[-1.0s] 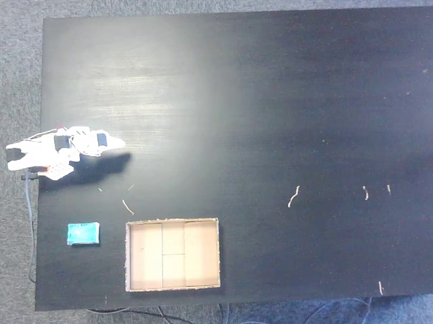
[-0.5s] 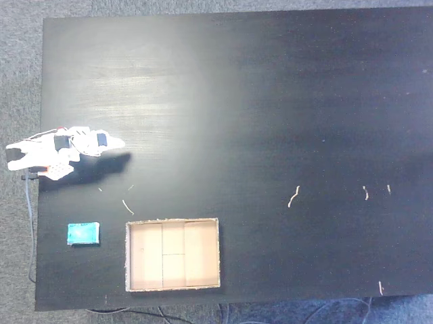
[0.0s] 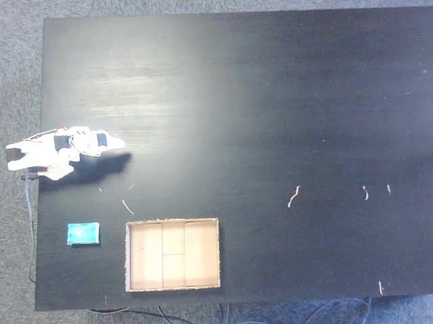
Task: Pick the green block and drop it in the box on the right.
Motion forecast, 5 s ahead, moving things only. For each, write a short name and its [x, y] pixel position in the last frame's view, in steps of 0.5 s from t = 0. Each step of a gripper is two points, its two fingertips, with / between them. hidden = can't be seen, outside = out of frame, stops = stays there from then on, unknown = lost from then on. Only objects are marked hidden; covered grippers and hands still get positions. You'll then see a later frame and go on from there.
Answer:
teal green block: [83, 234] [83, 234] [83, 234] [90, 238] [107, 250] [123, 261] [165, 248] [175, 244] stops
gripper: [126, 139]/[126, 139] [119, 169]/[119, 169] [72, 208]/[44, 216] [78, 219]/[48, 227] [85, 226]/[70, 230] [119, 257]/[108, 263] [168, 236]/[157, 251] [128, 148]/[128, 148] [127, 145]/[127, 145] stops

